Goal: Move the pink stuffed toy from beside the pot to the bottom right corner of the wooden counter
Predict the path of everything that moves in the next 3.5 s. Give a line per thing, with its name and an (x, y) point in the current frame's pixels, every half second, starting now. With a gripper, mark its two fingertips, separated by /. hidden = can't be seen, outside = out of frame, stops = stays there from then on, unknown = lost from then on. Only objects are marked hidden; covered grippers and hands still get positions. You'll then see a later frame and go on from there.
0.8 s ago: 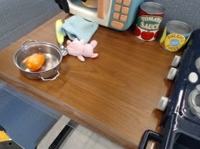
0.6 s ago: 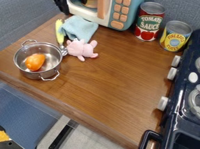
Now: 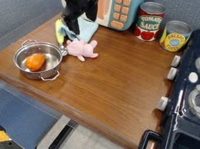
pink stuffed toy: (82, 50) (82, 50) (82, 50) (86, 51) (102, 42) (124, 58) (127, 91) (126, 118)
black robot gripper: (77, 34)/(93, 21) (76, 44)/(92, 31) (74, 53)/(89, 40) (78, 57)/(88, 48) (94, 47)/(103, 39) (114, 62)/(124, 53) (117, 96)/(128, 85) (115, 122)/(127, 111)

